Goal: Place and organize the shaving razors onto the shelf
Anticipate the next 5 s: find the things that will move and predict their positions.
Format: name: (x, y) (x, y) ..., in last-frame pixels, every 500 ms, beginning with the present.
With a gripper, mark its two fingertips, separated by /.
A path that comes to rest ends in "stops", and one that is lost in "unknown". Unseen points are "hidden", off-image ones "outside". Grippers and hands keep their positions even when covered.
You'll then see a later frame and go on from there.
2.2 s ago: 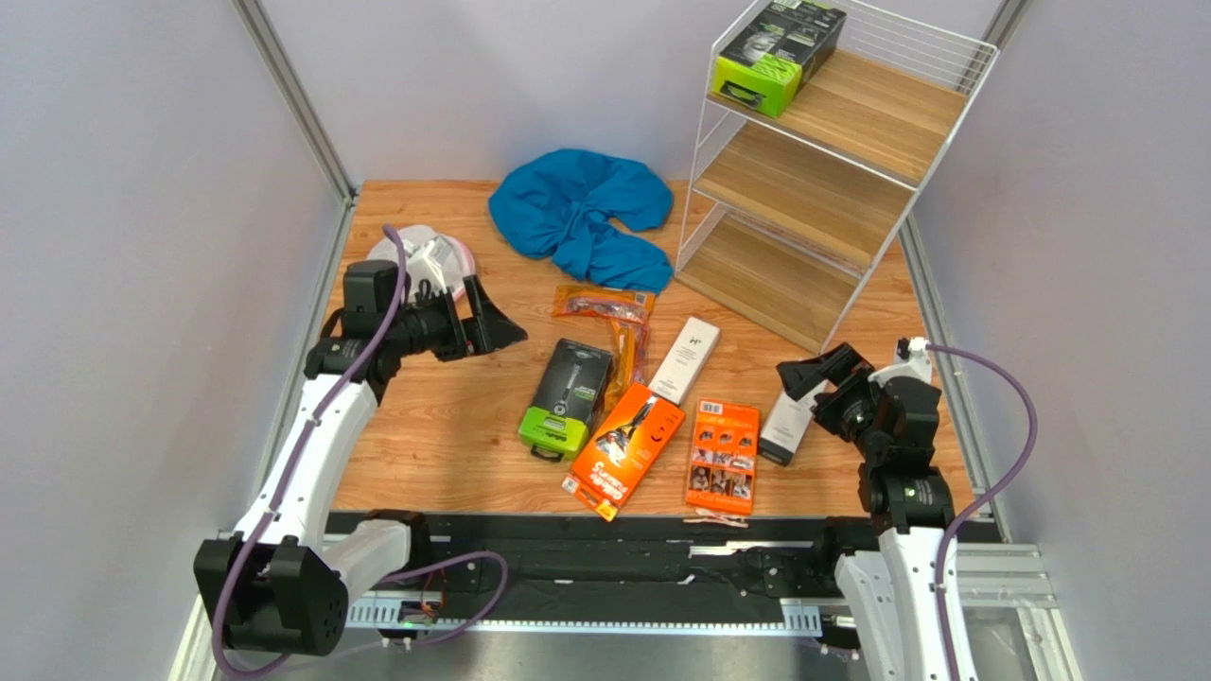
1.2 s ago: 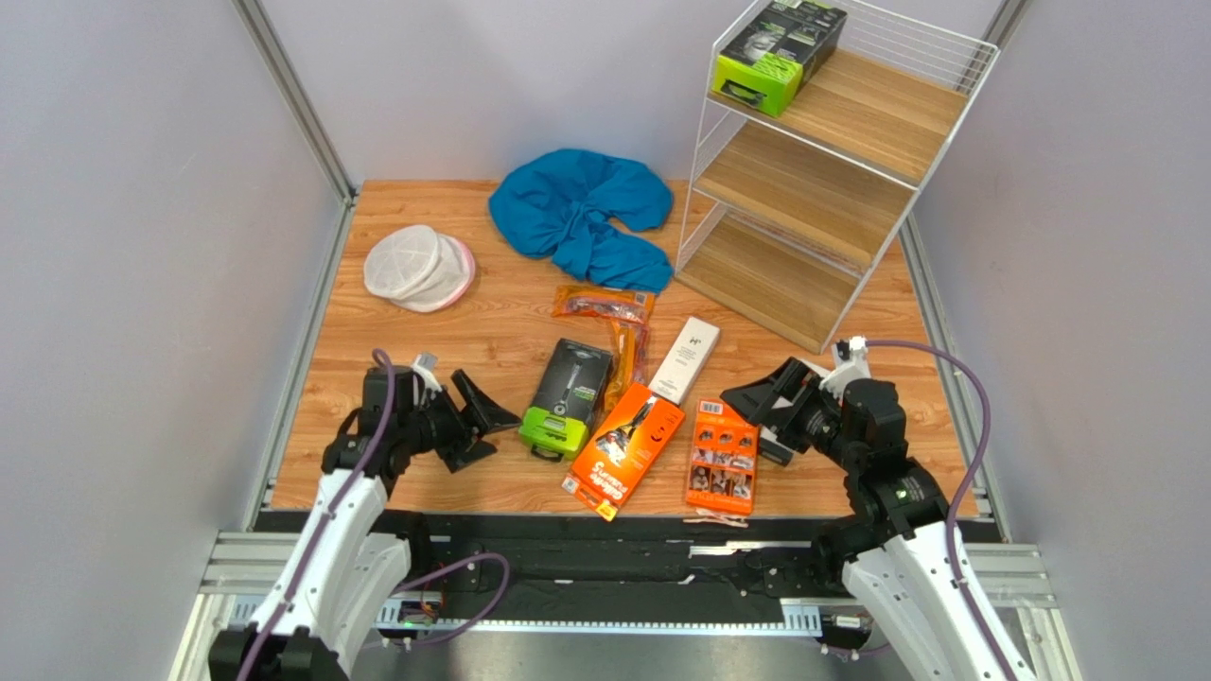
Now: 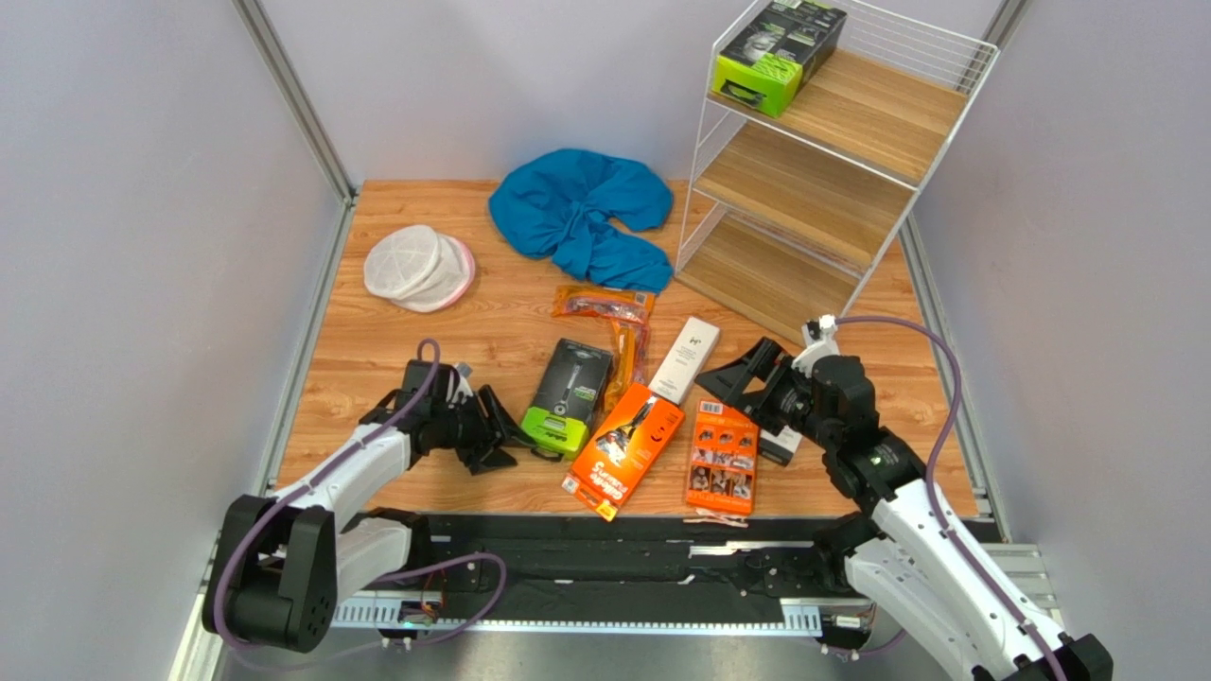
green and black razor box: (566, 399) (570, 393) (573, 385) (567, 379) (559, 384) (556, 388) (556, 388) (556, 390) (556, 391) (555, 395) (557, 365)
robot's left gripper: (515, 460)/(533, 442) (529, 446)/(538, 438) (546, 439)/(547, 439) (538, 422)/(538, 422) (534, 432)/(534, 432) (534, 433)/(534, 433) (534, 434)/(534, 434) (535, 431)/(535, 431) (534, 434)/(534, 434) (507, 425)/(533, 415) (483, 398)/(520, 387)
robot's right gripper: (697, 378)/(728, 398) (698, 377)/(729, 397) (689, 382)/(719, 401) (646, 405)/(675, 421) (589, 402)/(609, 427) (555, 411)/(573, 441) (555, 412)/(570, 444) (559, 407)/(563, 431) (561, 410)/(564, 428) (559, 418)/(564, 434) (568, 403)/(580, 411)

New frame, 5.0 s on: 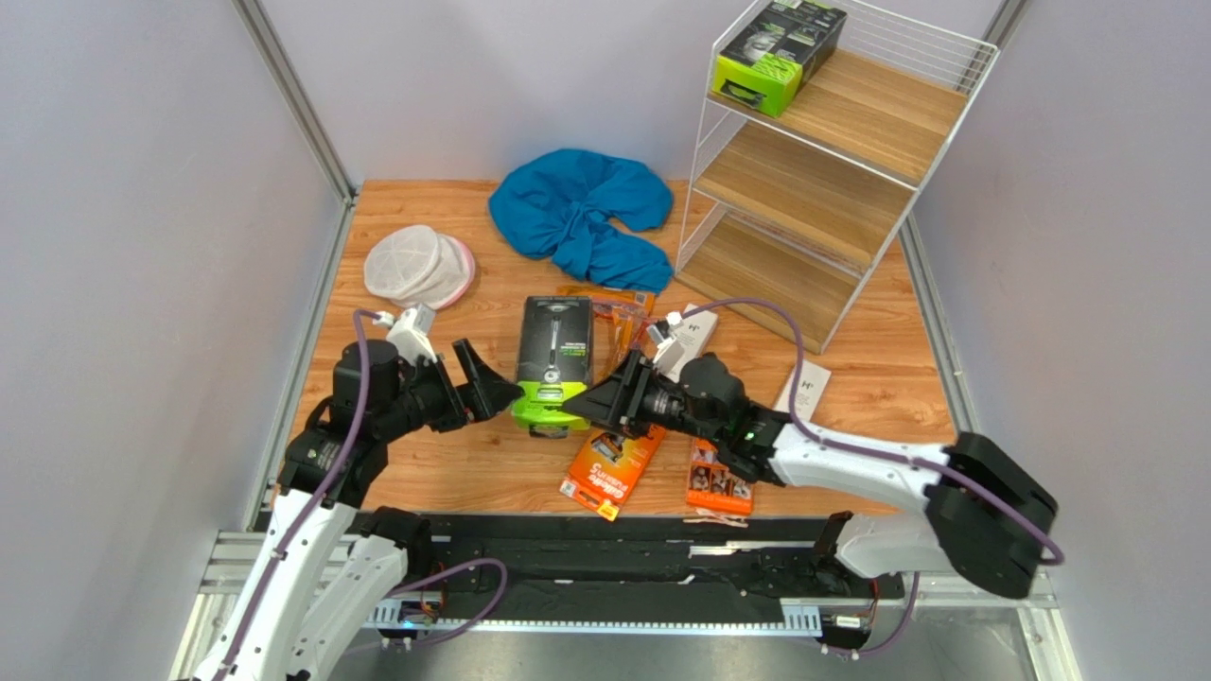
green and black razor box: (554, 365) (606, 348) (637, 259) (712, 136) (803, 77) (858, 67) (869, 58) (871, 63) (858, 84) (859, 98) (859, 100)
robot's right gripper: (564, 403)/(575, 411) (614, 400)/(632, 405) (646, 314)/(665, 320) (713, 188)/(731, 198) (809, 120)/(823, 138) (846, 112)/(855, 135) (857, 100)/(863, 124) (866, 90)/(873, 119) (871, 75)/(882, 117) (881, 101)/(895, 143) (860, 152)/(871, 180)

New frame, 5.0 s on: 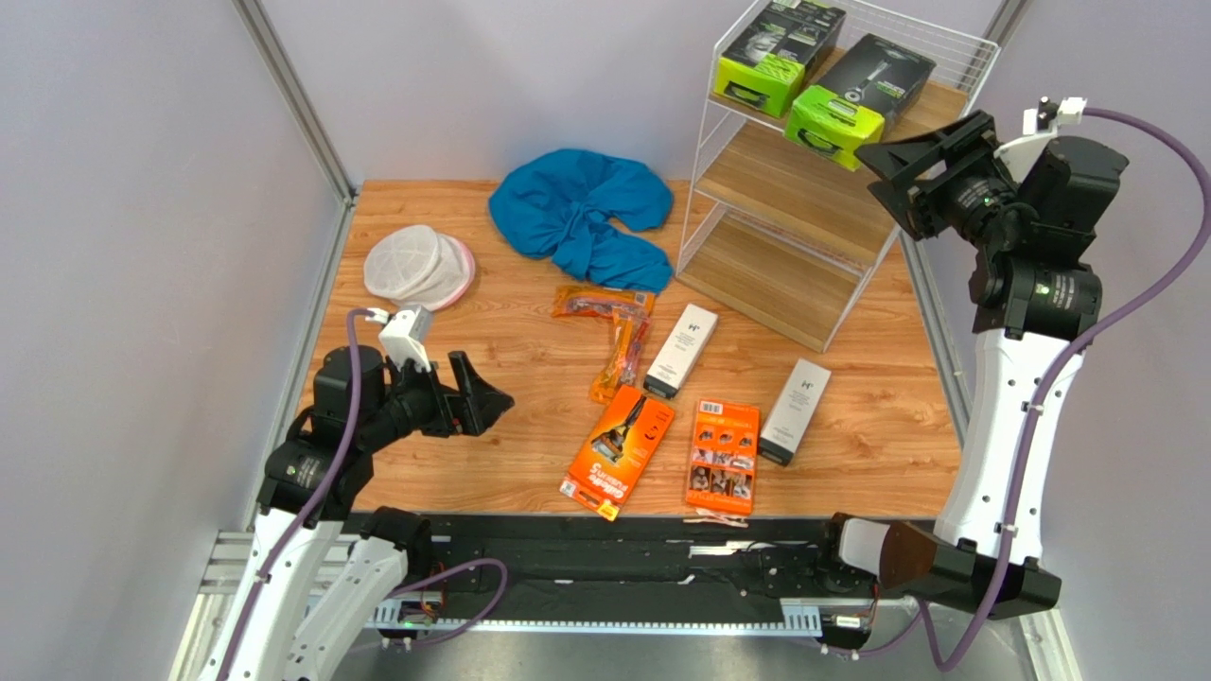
robot's left gripper: (469, 397)/(511, 397) (469, 397)/(511, 397) (469, 397)/(511, 398) (469, 397)/(511, 397) (475, 393)/(517, 392) (482, 380)/(525, 376) (508, 382)/(551, 380) (538, 409)/(580, 408) (571, 427)/(609, 424) (613, 437)/(644, 425) (626, 445)/(641, 436)
robot's right gripper: (863, 149)/(875, 180) (805, 158)/(805, 158) (815, 139)/(815, 139) (809, 135)/(809, 135) (744, 269)/(763, 277) (744, 347)/(790, 364) (738, 375)/(784, 392) (684, 420)/(724, 436) (635, 437)/(674, 454) (628, 438)/(657, 458) (634, 439)/(656, 455)

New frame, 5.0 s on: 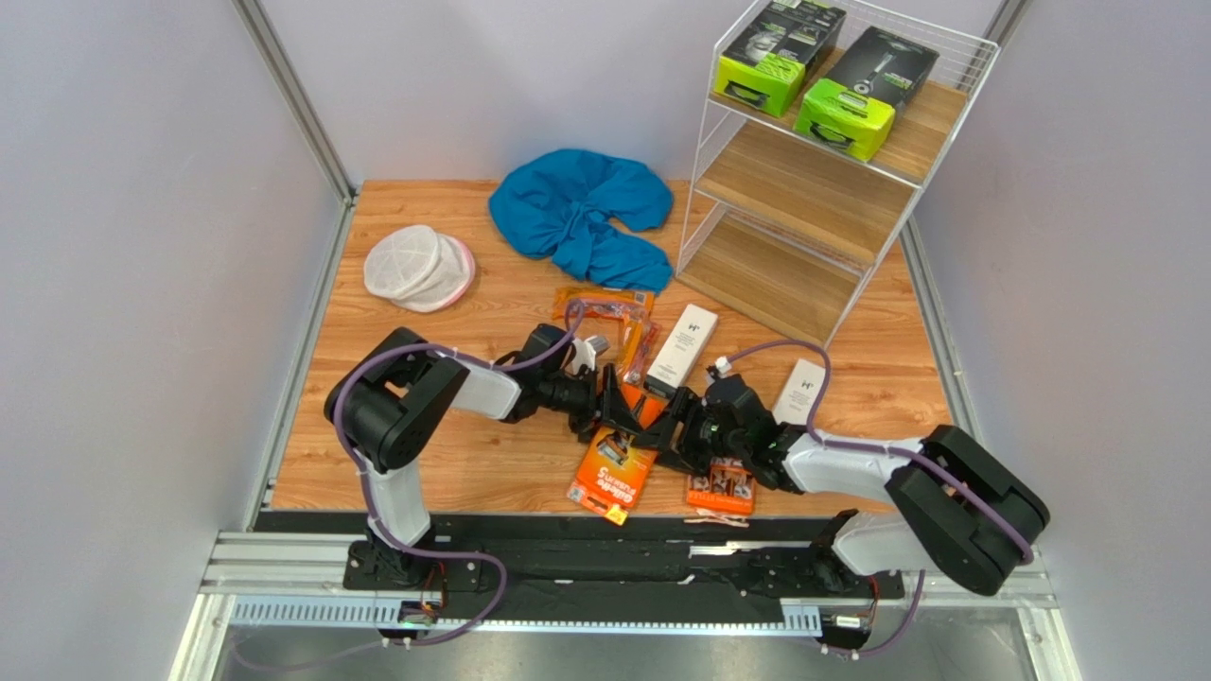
orange box with razor picture: (621, 452) (617, 452) (643, 387) (652, 370) (653, 368) (650, 372) (646, 366) (656, 316) (699, 227) (715, 214) (726, 191)
robot's left gripper: (627, 443)/(644, 433) (621, 442)/(630, 439) (649, 377)/(655, 375) (660, 355)/(666, 352) (661, 349)/(666, 345) (630, 354)/(653, 345) (532, 357)/(568, 341) (492, 371)/(535, 360) (488, 394)/(531, 385) stops
robot's right gripper: (633, 439)/(654, 456) (640, 430)/(667, 448) (654, 413)/(678, 429) (652, 409)/(664, 421) (657, 407)/(660, 411) (658, 412)/(661, 416) (658, 409)/(663, 412) (657, 349)/(663, 353) (696, 261)/(701, 268) (709, 249)/(715, 257) (717, 223)/(723, 231)

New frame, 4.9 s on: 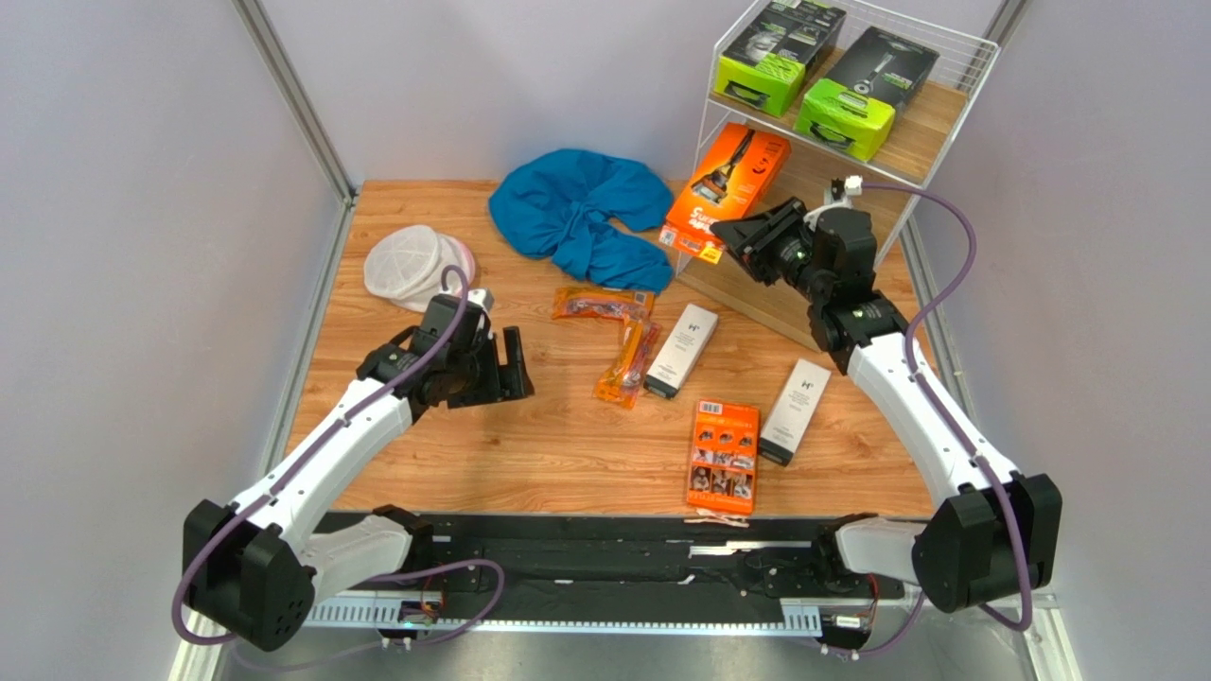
orange box with razor picture: (725, 191) (736, 191) (737, 194) (739, 192) (743, 189) (746, 186) (747, 182) (745, 182) (744, 181) (744, 178) (747, 172)
robot's left gripper: (490, 397)/(532, 390) (540, 317)/(577, 312) (595, 264)/(625, 259) (664, 225)/(676, 221) (707, 232)/(712, 231) (724, 222)/(729, 221) (727, 224)/(732, 223) (697, 229)/(704, 229) (625, 222)/(634, 222) (612, 229)/(621, 230) (606, 243)/(615, 245)
robot's right gripper: (718, 225)/(723, 233) (728, 210)/(736, 226) (733, 208)/(741, 225) (734, 205)/(741, 222) (738, 204)/(745, 221) (731, 200)/(740, 224) (731, 204)/(744, 233) (741, 218)/(748, 231) (699, 255)/(699, 255) (696, 225)/(696, 225) (704, 220)/(704, 220)

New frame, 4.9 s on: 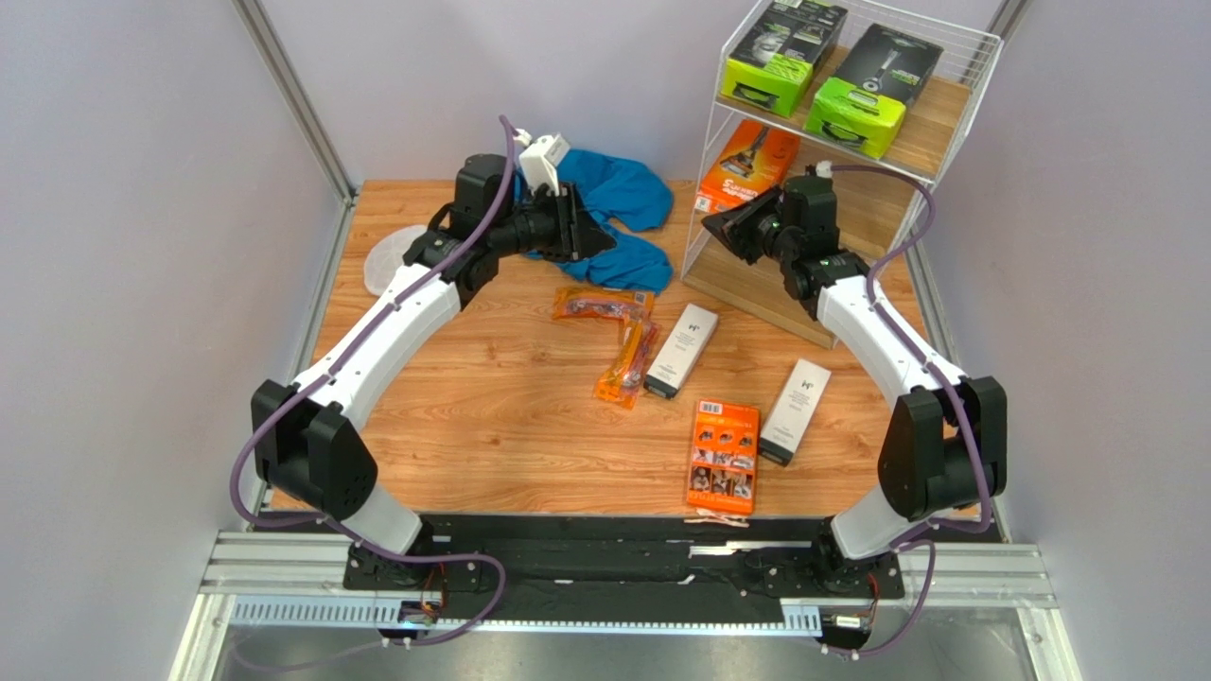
robot's left gripper: (607, 242)/(616, 243) (588, 267)/(608, 271) (576, 347)/(604, 353) (621, 402)/(655, 408) (656, 433)/(691, 435) (684, 436)/(719, 429) (703, 428)/(732, 419) (689, 445)/(717, 441) (685, 487)/(710, 473) (671, 468)/(699, 452) (678, 462)/(704, 449)
robot's right gripper: (707, 219)/(707, 219) (676, 254)/(676, 254) (683, 335)/(698, 347) (726, 411)/(763, 438) (734, 438)/(773, 470) (721, 449)/(751, 481) (716, 447)/(744, 477) (725, 450)/(745, 471) (723, 438)/(740, 457) stops

